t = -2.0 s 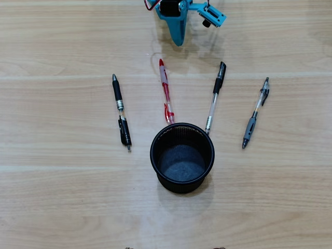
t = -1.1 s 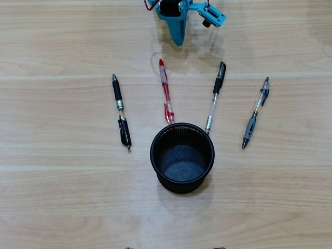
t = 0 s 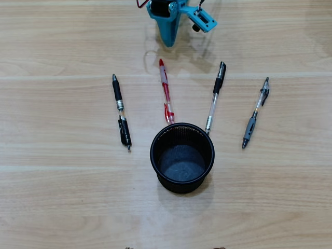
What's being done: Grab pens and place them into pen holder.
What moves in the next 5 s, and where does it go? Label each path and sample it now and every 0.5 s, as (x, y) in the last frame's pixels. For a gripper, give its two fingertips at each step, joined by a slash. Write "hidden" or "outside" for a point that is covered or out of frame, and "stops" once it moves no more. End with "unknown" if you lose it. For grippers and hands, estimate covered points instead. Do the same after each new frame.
black retractable pen: (122, 113) (122, 113) (122, 113) (120, 113) (104, 104) (102, 98) (154, 107) (185, 125) (184, 144) (183, 163) (183, 167)
gripper: (171, 47)/(170, 47) (168, 45)/(167, 46) (148, 58)/(136, 64) (127, 104)/(111, 110) (110, 106)/(107, 107) (80, 96)/(75, 96) (167, 119)/(162, 119) (195, 124)/(190, 124) (200, 157)/(196, 158) (194, 155)/(179, 157) (183, 87)/(169, 87)

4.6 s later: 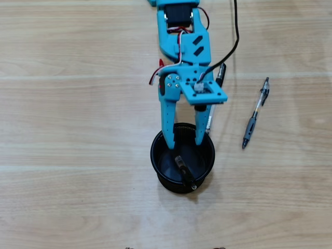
red pen: (167, 94) (167, 94) (167, 94) (167, 94) (167, 94) (157, 79) (149, 84) (195, 148) (192, 154) (189, 153) (191, 163)
gripper: (196, 147)/(180, 149) (182, 80)/(170, 82) (181, 70)/(171, 77) (174, 81)/(164, 88) (171, 81)/(160, 88) (162, 81)/(160, 82) (146, 87)/(143, 87) (195, 150)/(191, 150) (195, 154)/(191, 155) (192, 154)/(188, 154) (193, 149)/(186, 150)

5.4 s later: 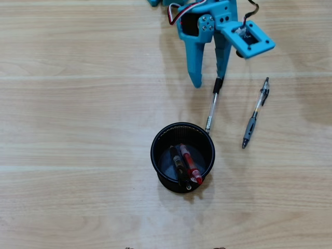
clear pen with black cap: (215, 99) (215, 99) (215, 99) (219, 100) (222, 108) (204, 126) (187, 145) (193, 157) stops
gripper: (221, 79)/(208, 86) (227, 67)/(213, 72) (227, 87)/(215, 91) (223, 96)/(220, 97) (240, 95)/(236, 96) (193, 133)/(189, 134) (194, 146)/(190, 146) (194, 140)/(187, 141) (246, 91)/(241, 95) (272, 75)/(262, 78) (280, 98)/(270, 101)

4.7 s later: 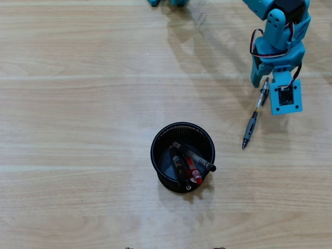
clear pen with black cap: (193, 157) (193, 157) (193, 157) (193, 157) (193, 157) (193, 157) (193, 157) (193, 157) (194, 157) (200, 157) (202, 154)
pen with grey grip: (256, 113) (259, 113) (266, 116) (274, 118) (241, 121) (185, 126) (197, 154) (197, 158) (196, 159) (190, 162) (187, 160)
gripper: (275, 85)/(266, 88) (277, 103)/(268, 106) (268, 105)/(264, 107) (270, 105)/(267, 106) (238, 113)/(234, 114) (187, 129)/(182, 129) (198, 152)/(194, 153) (198, 155)/(193, 156) (198, 156)/(193, 156) (198, 157)/(183, 158) (200, 141)/(179, 142)

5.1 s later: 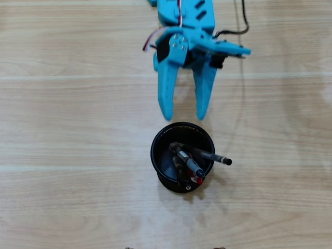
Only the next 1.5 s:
gripper: (199, 123)/(180, 122) (162, 45)/(159, 46) (170, 46)/(170, 51) (173, 46)/(174, 51)

